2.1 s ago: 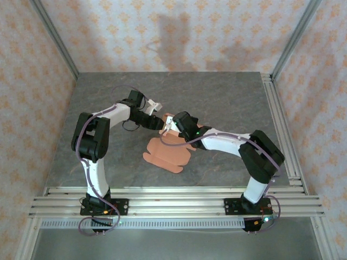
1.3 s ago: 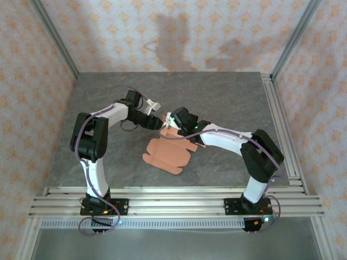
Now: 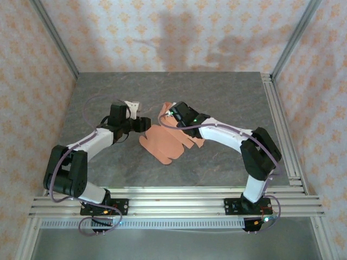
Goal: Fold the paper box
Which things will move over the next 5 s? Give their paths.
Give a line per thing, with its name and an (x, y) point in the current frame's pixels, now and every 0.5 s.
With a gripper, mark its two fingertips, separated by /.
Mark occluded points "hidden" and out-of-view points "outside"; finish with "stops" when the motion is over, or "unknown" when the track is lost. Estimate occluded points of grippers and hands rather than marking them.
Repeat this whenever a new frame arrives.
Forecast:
robot's left gripper: (143, 121)/(151, 122) (141, 123)/(149, 122) (154, 118)/(160, 117) (156, 113)/(162, 113) (156, 120)/(162, 119) (158, 119)/(164, 118) (156, 120)/(162, 120) (143, 110)/(151, 108) (155, 113)/(163, 113) (153, 113)/(160, 112) (143, 115)/(150, 112)
robot's right gripper: (189, 116)/(189, 116) (193, 116)/(193, 116) (191, 119)/(191, 119) (191, 122)/(191, 122) (192, 123)/(192, 123) (190, 124)/(190, 124) (192, 124)/(192, 124) (196, 119)/(196, 119) (191, 116)/(191, 116) (187, 117)/(187, 116) (181, 111)/(181, 110)

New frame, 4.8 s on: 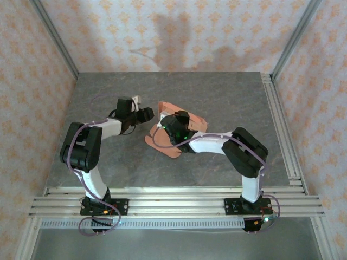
robot's left gripper: (145, 115)/(153, 113) (141, 115)/(148, 111) (141, 114)/(147, 111) (143, 109)/(150, 106) (148, 109)/(154, 106) (152, 111)/(158, 108) (152, 117)/(158, 116) (154, 116)/(160, 116) (155, 116)/(161, 116) stops

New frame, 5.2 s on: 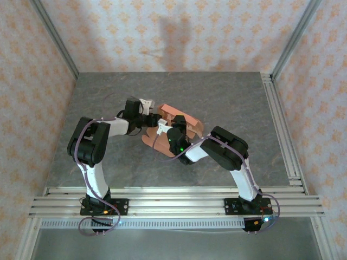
salmon-pink paper box: (173, 130) (173, 130) (173, 130) (173, 130) (174, 129) (175, 129) (175, 129) (172, 129) (172, 132) (175, 136) (176, 137)
robot's left gripper: (158, 119)/(163, 119) (159, 122)/(164, 123) (153, 117)/(158, 117) (154, 114)/(159, 115) (157, 114)/(162, 114) (161, 114)/(166, 115) (165, 114)/(165, 114) (164, 115)/(164, 115) (164, 118)/(164, 118) (165, 121)/(166, 122) (166, 121)/(166, 121)
robot's right gripper: (181, 114)/(181, 114) (181, 114)/(181, 114) (181, 114)/(181, 114) (181, 114)/(181, 114) (182, 114)/(182, 114) (180, 114)/(180, 114) (181, 114)/(181, 114) (172, 132)/(179, 116) (168, 126)/(185, 116) (182, 106)/(196, 108) (169, 113)/(180, 117)

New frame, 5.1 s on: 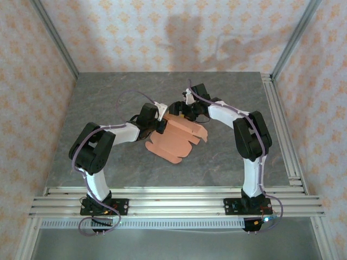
salmon-pink paper box: (176, 137) (175, 137) (175, 137) (176, 137) (176, 137) (175, 138) (174, 138) (176, 127) (172, 113) (171, 110) (172, 110)
robot's left gripper: (165, 121)/(166, 121) (164, 123)/(166, 124) (165, 123)/(165, 123) (166, 124)/(166, 124) (171, 122)/(171, 122) (171, 121)/(171, 121) (171, 122)/(171, 122) (166, 116)/(166, 116) (155, 107)/(155, 106) (158, 106)/(158, 106) (158, 107)/(158, 107)
robot's right gripper: (169, 113)/(179, 117) (169, 114)/(178, 118) (169, 115)/(178, 118) (176, 111)/(185, 116) (181, 111)/(186, 113) (174, 114)/(177, 115) (174, 114)/(177, 115) (179, 105)/(188, 108) (211, 103)/(219, 109) (193, 102)/(199, 106) (184, 99)/(189, 102)

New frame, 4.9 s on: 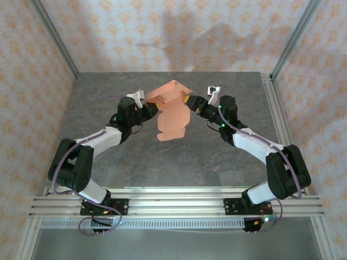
salmon-pink paper box: (172, 109) (172, 111) (173, 112) (172, 113) (171, 113) (169, 114) (167, 116) (164, 119) (165, 118) (169, 118) (173, 120)
robot's left gripper: (158, 106)/(158, 106) (158, 108)/(158, 108) (157, 108)/(157, 108) (157, 109)/(157, 109) (156, 109)/(156, 109) (151, 109)/(151, 109) (148, 114)/(149, 114) (145, 113)/(145, 113) (145, 113)/(145, 113) (150, 112)/(150, 112) (159, 112)/(159, 112)
robot's right gripper: (185, 99)/(190, 102) (184, 101)/(187, 103) (184, 103)/(185, 103) (183, 106)/(183, 106) (183, 106)/(183, 106) (189, 100)/(199, 104) (163, 91)/(176, 91) (167, 102)/(174, 102) (167, 101)/(171, 102) (196, 92)/(207, 94) (200, 98)/(206, 99)

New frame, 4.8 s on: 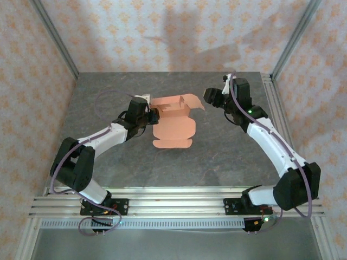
robot's right gripper: (206, 93)/(215, 95) (188, 107)/(192, 106) (179, 110)/(183, 108) (177, 108)/(182, 106) (191, 102)/(196, 101) (181, 108)/(187, 106) (179, 107)/(186, 104) (184, 110)/(190, 108) (178, 109)/(183, 107) (176, 106)/(182, 104) (178, 102)/(182, 100)

